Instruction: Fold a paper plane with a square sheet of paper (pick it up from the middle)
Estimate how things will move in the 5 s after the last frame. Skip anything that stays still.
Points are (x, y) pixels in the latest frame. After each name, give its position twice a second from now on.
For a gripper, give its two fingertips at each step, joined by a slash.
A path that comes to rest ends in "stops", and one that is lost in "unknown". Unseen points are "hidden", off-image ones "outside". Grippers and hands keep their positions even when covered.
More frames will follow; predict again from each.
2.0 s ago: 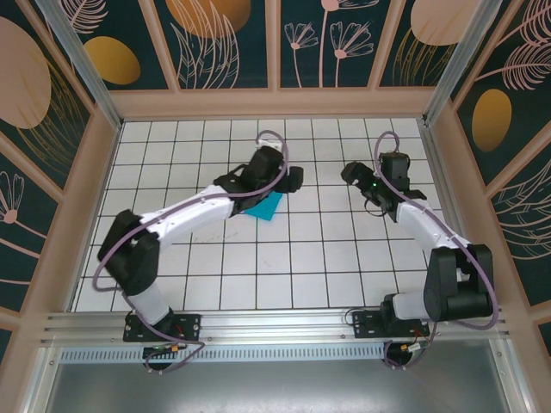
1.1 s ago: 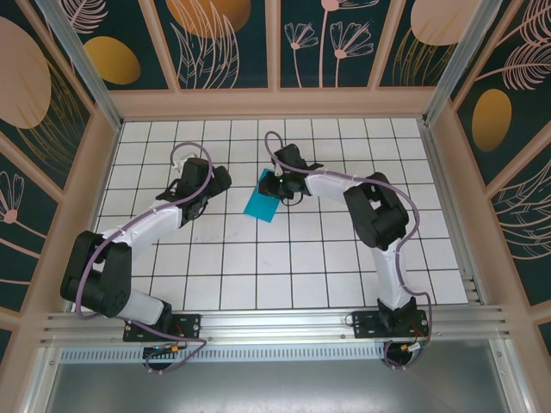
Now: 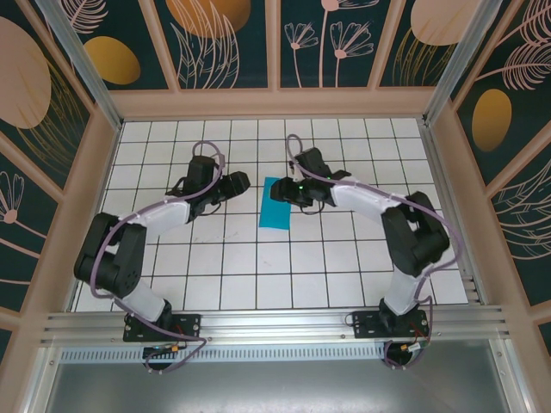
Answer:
robot's left gripper: (234, 187)/(247, 181) (271, 186)/(276, 183) (269, 192)/(274, 190) (268, 192)/(273, 190) (268, 192)/(273, 190) (268, 192)/(273, 190) (269, 191)/(274, 189) (268, 194)/(273, 192) stops
robot's right gripper: (273, 196)/(286, 199) (286, 202)/(299, 212) (286, 207)/(299, 216) (281, 214)/(292, 223) (278, 220)/(289, 227) (280, 220)/(286, 225) (288, 225)/(288, 225) (287, 226)/(290, 228) (288, 223)/(288, 223) (280, 211)/(281, 211) (277, 209)/(278, 209)

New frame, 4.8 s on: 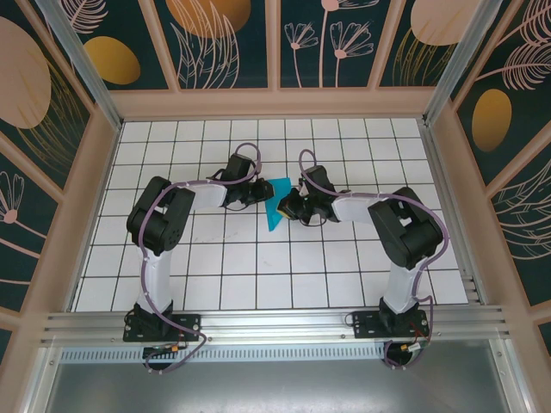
robot's left gripper: (268, 195)/(272, 194) (269, 195)/(272, 194) (268, 195)/(272, 194) (269, 195)/(272, 194) (269, 195)/(272, 194) (269, 195)/(272, 194) (269, 195)/(272, 194) (255, 181)/(260, 178) (254, 190)/(259, 187) (267, 193)/(268, 193) (271, 201)/(271, 201)

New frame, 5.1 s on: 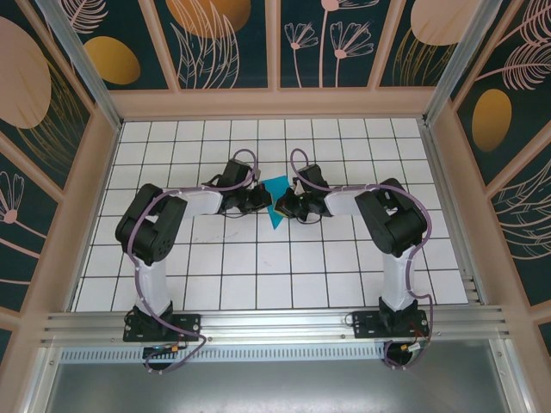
robot's right gripper: (276, 210)/(276, 210) (276, 209)/(276, 210) (286, 201)/(286, 202) (286, 202)/(286, 202) (292, 201)/(296, 203) (288, 197)/(293, 199) (284, 201)/(288, 203) stops

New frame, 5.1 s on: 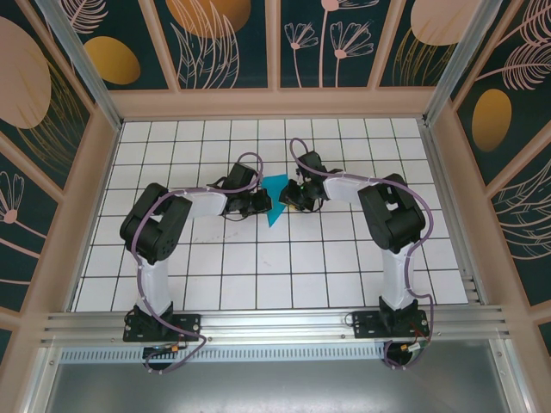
robot's right gripper: (282, 202)/(287, 205) (284, 203)/(287, 205) (284, 203)/(288, 205) (283, 202)/(288, 205) (282, 202)/(287, 205) (288, 197)/(294, 200) (275, 211)/(275, 211) (271, 220)/(271, 220) (271, 221)/(271, 221) (270, 223)/(271, 224) (273, 212)/(274, 212)

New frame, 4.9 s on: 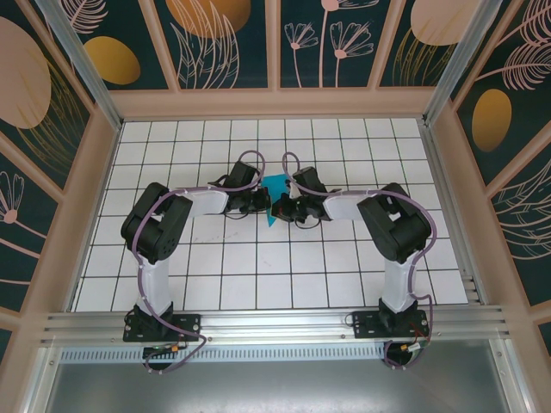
blue paper sheet: (275, 195) (275, 195) (275, 195) (275, 195) (275, 195) (275, 194) (275, 194) (275, 194) (271, 199) (267, 204) (267, 203)
robot's left gripper: (268, 204)/(268, 204) (268, 204)/(268, 204) (268, 204)/(268, 204) (268, 204)/(268, 204) (268, 204)/(269, 204) (268, 204)/(269, 204) (268, 204)/(269, 204) (268, 204)/(269, 204) (263, 202)/(265, 201) (264, 224)/(265, 224) (263, 229)/(263, 229)
robot's right gripper: (272, 214)/(272, 214) (276, 212)/(277, 212) (284, 201)/(284, 201) (287, 196)/(287, 196) (289, 197)/(289, 197) (291, 195)/(291, 195) (288, 190)/(288, 190) (281, 205)/(281, 205) (274, 215)/(274, 215) stops

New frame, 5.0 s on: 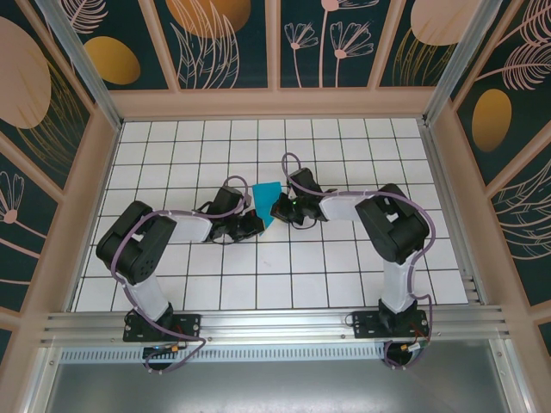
robot's left gripper: (263, 229)/(263, 229) (263, 229)/(263, 229) (262, 229)/(263, 229) (262, 229)/(263, 229) (262, 229)/(263, 229) (262, 229)/(263, 229) (262, 229)/(263, 229) (262, 229)/(262, 229) (257, 234)/(257, 234) (256, 222)/(260, 221) (267, 206)/(270, 205)
robot's right gripper: (272, 214)/(272, 214) (269, 222)/(270, 222) (270, 218)/(271, 218) (279, 204)/(280, 204) (265, 214)/(266, 214) (274, 205)/(275, 205) (282, 191)/(283, 191) (267, 213)/(267, 213) (268, 212)/(268, 212) (280, 207)/(281, 208) (293, 195)/(301, 201)

